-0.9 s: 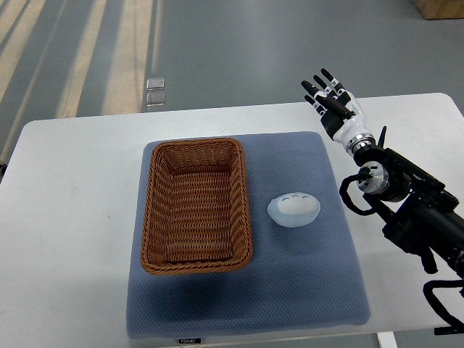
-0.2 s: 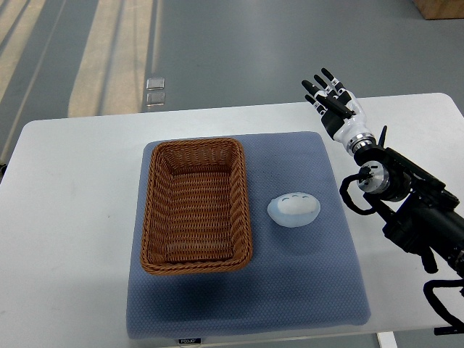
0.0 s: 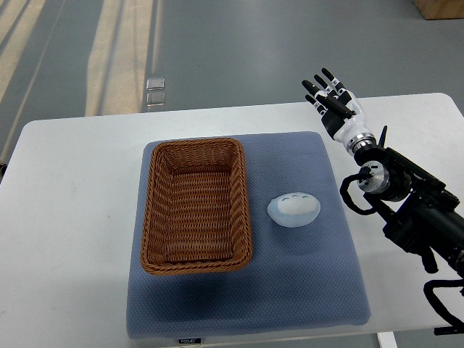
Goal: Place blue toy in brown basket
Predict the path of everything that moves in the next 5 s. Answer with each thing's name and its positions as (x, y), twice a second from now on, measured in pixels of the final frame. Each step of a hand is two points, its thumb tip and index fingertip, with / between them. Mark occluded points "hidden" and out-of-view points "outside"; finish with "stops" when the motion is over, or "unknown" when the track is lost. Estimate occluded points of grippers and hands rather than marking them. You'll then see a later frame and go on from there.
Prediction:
light blue plush toy: (294, 210) (294, 210) (294, 210) (294, 210) (294, 210) (294, 210) (294, 210) (294, 210) (294, 202) (271, 160) (216, 155)
black and white robot hand: (318, 98)/(323, 70) (321, 93)/(326, 65) (350, 73)/(358, 42) (330, 95)/(326, 50) (324, 137)/(300, 87) (327, 191)/(288, 153) (317, 217)/(281, 183) (310, 222)/(278, 192) (302, 210)/(281, 186) (276, 163)/(262, 139) (222, 158)/(210, 132)

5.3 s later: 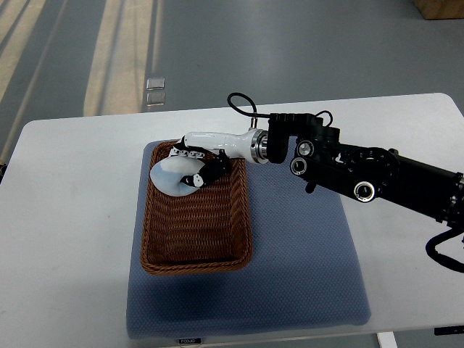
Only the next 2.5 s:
light blue plush toy: (177, 176) (179, 189) (182, 203) stops
black and white robot hand: (182, 180)/(171, 154) (190, 180)/(174, 145) (198, 180)/(176, 137) (244, 151)/(228, 113) (300, 115)/(291, 84) (344, 87)/(341, 61)

